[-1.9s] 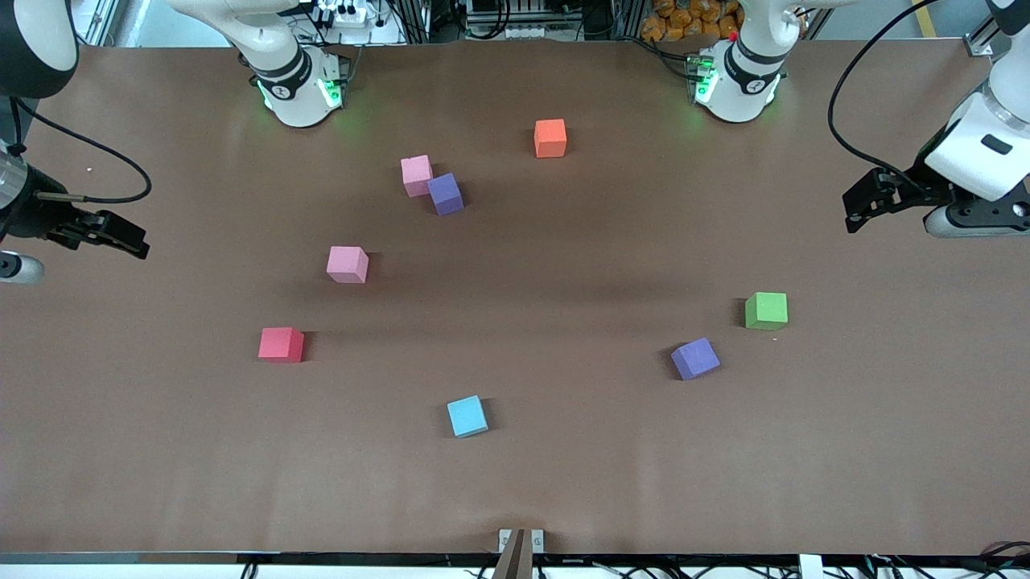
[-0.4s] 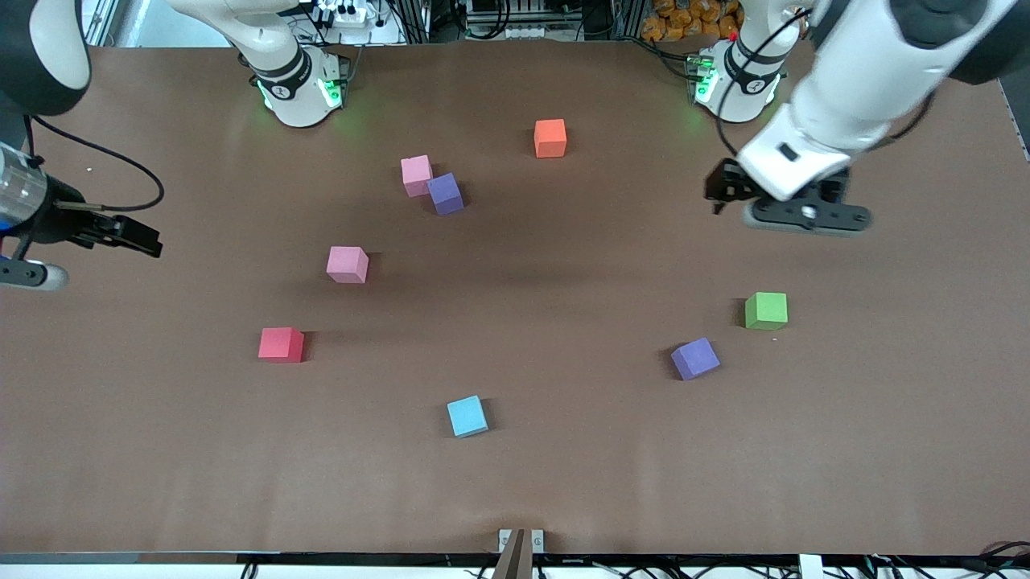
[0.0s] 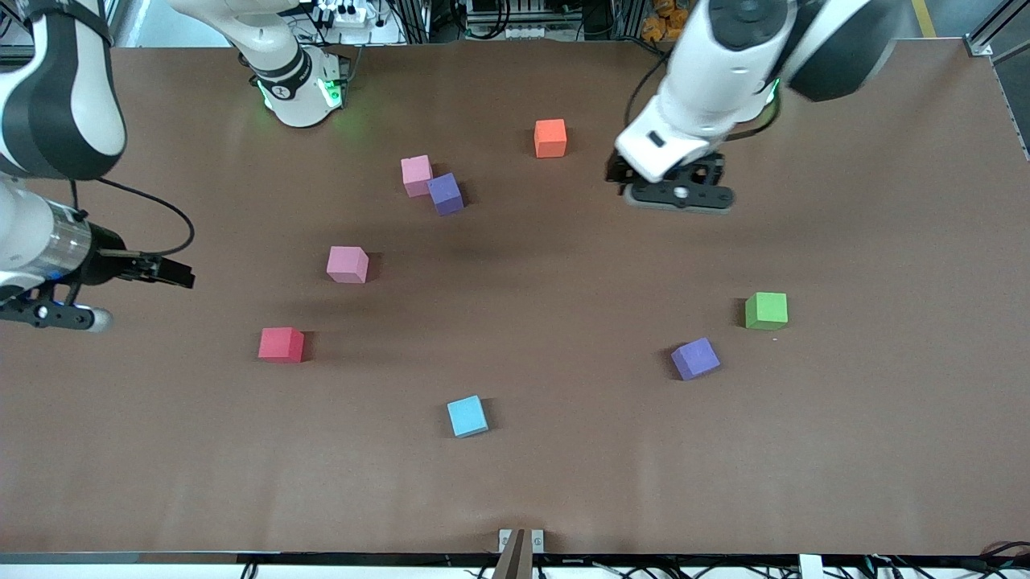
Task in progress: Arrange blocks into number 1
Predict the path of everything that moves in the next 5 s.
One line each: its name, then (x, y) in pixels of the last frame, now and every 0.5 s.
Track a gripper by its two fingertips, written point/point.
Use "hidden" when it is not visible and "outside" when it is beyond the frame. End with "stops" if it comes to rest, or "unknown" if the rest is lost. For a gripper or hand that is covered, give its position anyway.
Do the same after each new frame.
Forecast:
red block: (282, 344) (282, 344) (282, 344) (282, 344) (282, 344) (282, 344) (282, 344) (279, 346) (268, 356) (281, 341) (297, 322)
robot's left gripper: (623, 191)/(680, 196) (509, 177)/(558, 179) (454, 190)/(498, 185) (436, 209)/(477, 202) (428, 207)/(467, 198) (428, 202)/(466, 192) (434, 198)/(458, 191) (439, 206)/(465, 201) (510, 204)/(535, 202) (537, 194)/(561, 193) (536, 180)/(559, 181)
robot's right gripper: (135, 274)/(190, 281) (191, 307)/(237, 315) (232, 331)/(275, 337) (244, 336)/(285, 339) (254, 341)/(294, 344) (261, 343)/(297, 346) (261, 343)/(296, 345) (264, 345)/(290, 346) (252, 353)/(280, 355) (275, 343)/(303, 349) (284, 308)/(311, 317)

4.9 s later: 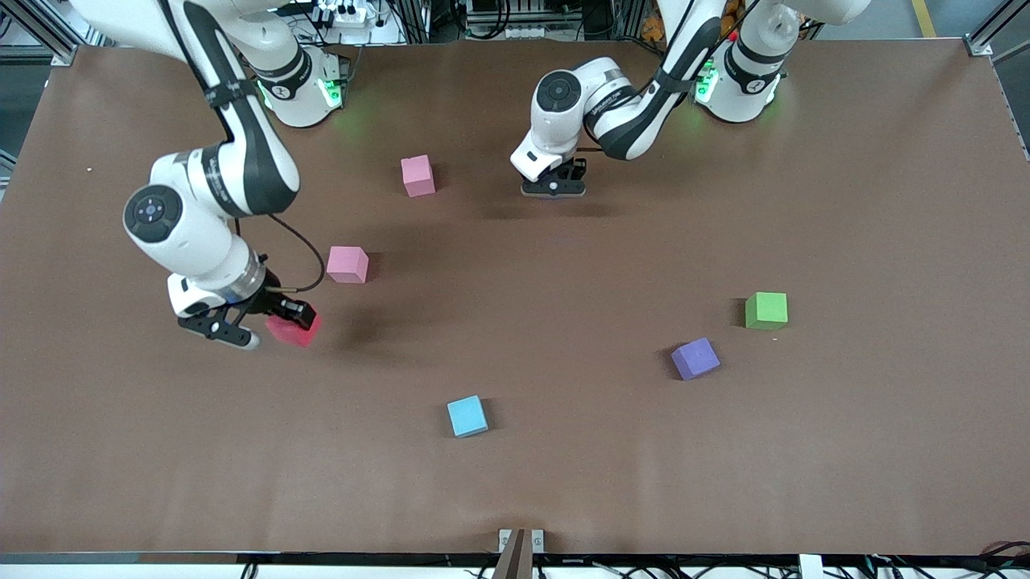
red block: (293, 326) (315, 301) (335, 278) (351, 272) (364, 268) (403, 258) (476, 242) (508, 226) (530, 210) (552, 194) (551, 193)
robot's left gripper: (537, 182)/(560, 182) (536, 168)/(560, 169) (537, 166)/(560, 167) (525, 165)/(563, 165) (504, 168)/(546, 170) (570, 216)/(616, 210) (700, 278)/(748, 268) (714, 313)/(761, 303) (698, 325)/(745, 316) (692, 326)/(737, 317) (674, 344)/(718, 334)
robot's right gripper: (281, 316)/(308, 324) (302, 278)/(328, 286) (322, 268)/(350, 276) (337, 263)/(364, 270) (353, 257)/(381, 263) (381, 250)/(409, 255) (462, 235)/(489, 240) (514, 209)/(540, 213) (530, 195)/(555, 198) (541, 188)/(566, 189) (535, 193)/(560, 195)

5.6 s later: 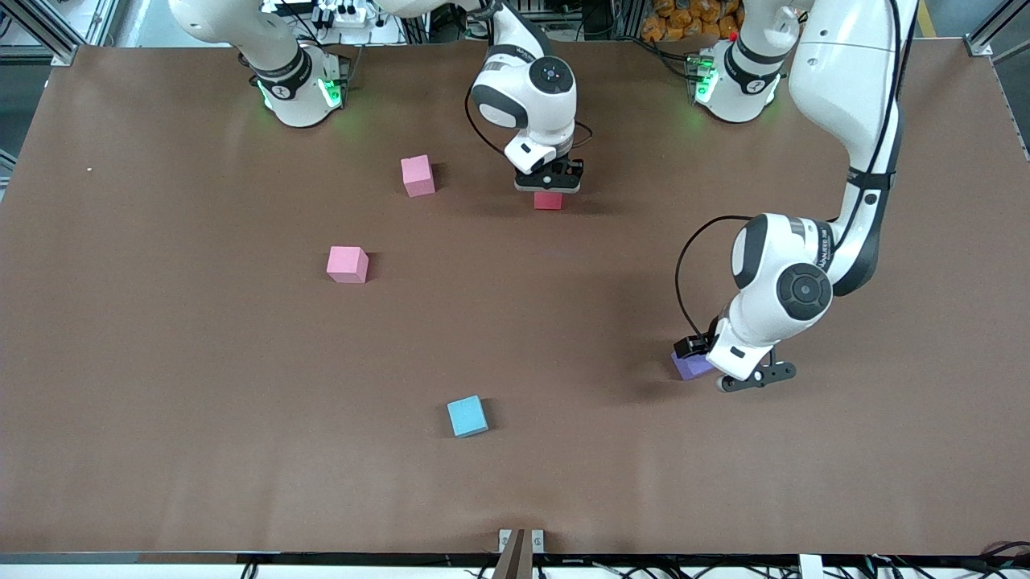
purple block: (695, 359) (695, 359) (695, 359) (695, 360) hidden hidden hidden hidden (543, 229) stops
robot's left gripper: (683, 355)/(726, 345) (678, 359)/(718, 348) (679, 358)/(718, 348) (678, 358)/(704, 352) (624, 316)/(650, 311) (560, 263)/(585, 258) (535, 237)/(559, 233) (527, 220)/(550, 219) (531, 221)/(554, 222) (531, 216)/(554, 216) (531, 213)/(553, 212)
robot's right gripper: (536, 188)/(561, 189) (535, 185)/(560, 185) (522, 183)/(560, 185) (511, 191)/(551, 195) (432, 217)/(474, 229) (342, 250)/(386, 255) (314, 255)/(358, 252) (320, 261)/(361, 260) (324, 265)/(363, 264) (330, 265)/(364, 265) (335, 265)/(362, 265)

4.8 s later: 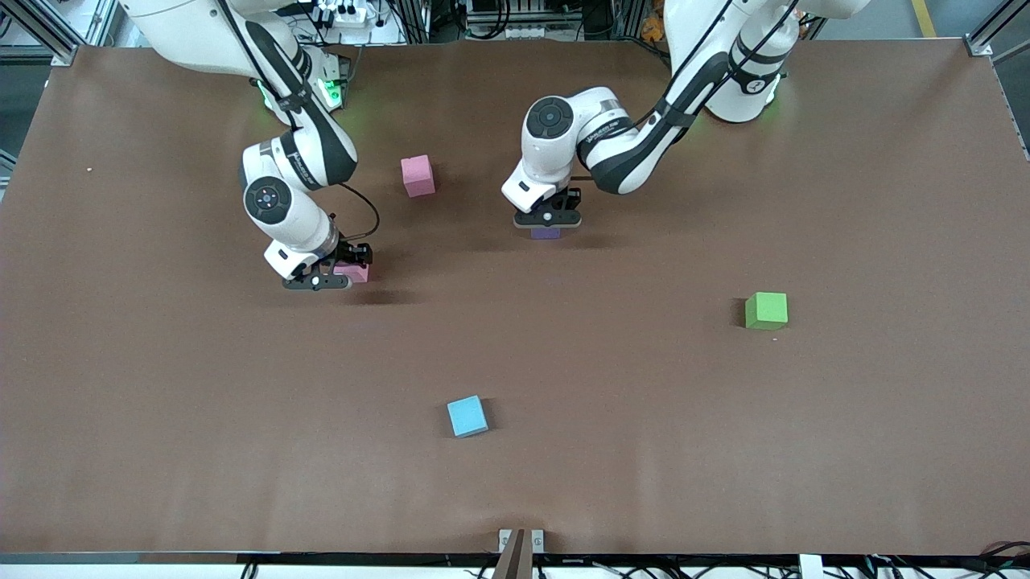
pink block: (349, 264) (348, 268) (349, 272) (385, 268) (421, 265) (457, 262) (499, 269) (536, 257) (546, 248) stops
robot's left gripper: (531, 214)/(554, 214) (530, 211)/(553, 211) (531, 211)/(554, 210) (521, 211)/(561, 208) (531, 233)/(576, 227) (623, 285)/(674, 273) (738, 312)/(793, 303) (803, 293)/(861, 284) (815, 283)/(875, 278) stops
robot's right gripper: (335, 265)/(362, 265) (335, 268)/(362, 268) (331, 269)/(359, 270) (344, 264)/(372, 266) (372, 257)/(401, 258) (440, 260)/(469, 258) (482, 271)/(511, 269) (524, 252)/(552, 250) (531, 245)/(558, 243) (532, 241)/(561, 238) (520, 245)/(562, 245)

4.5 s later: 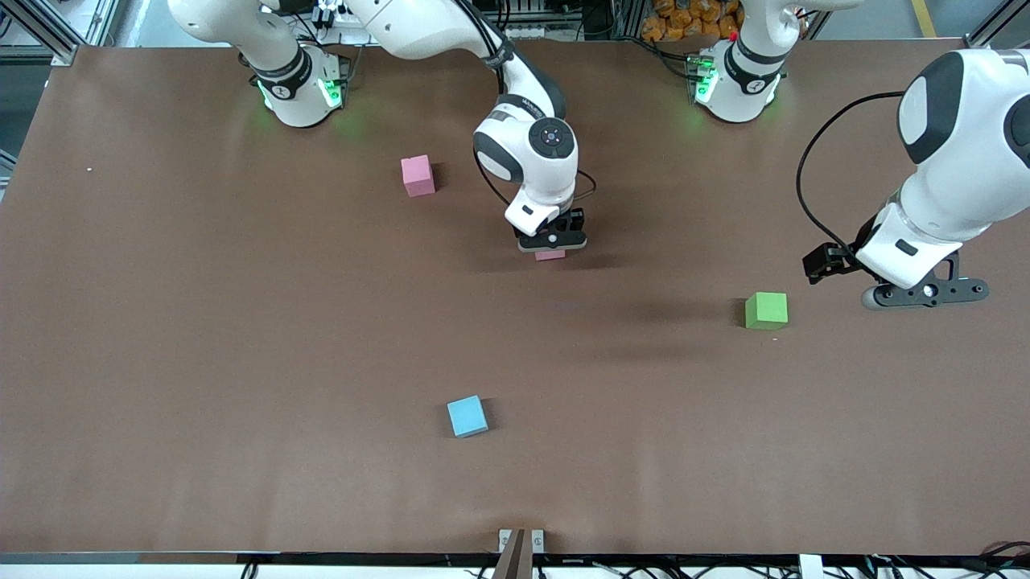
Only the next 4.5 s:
robot's left gripper: (813, 280)/(872, 276) (809, 278)/(869, 275) (819, 280)/(880, 278) (882, 254)/(947, 248) (902, 238)/(968, 230) (900, 235)/(965, 227) (887, 233)/(953, 227) (893, 228)/(959, 221) (895, 226)/(962, 219) (885, 222)/(954, 218)
robot's right gripper: (532, 240)/(562, 238) (518, 246)/(560, 246) (400, 269)/(446, 278) (224, 261)/(273, 275) (113, 246)/(167, 266) (102, 233)/(161, 250) (102, 234)/(161, 250) (102, 234)/(161, 250) (111, 223)/(170, 240) (116, 221)/(175, 237)

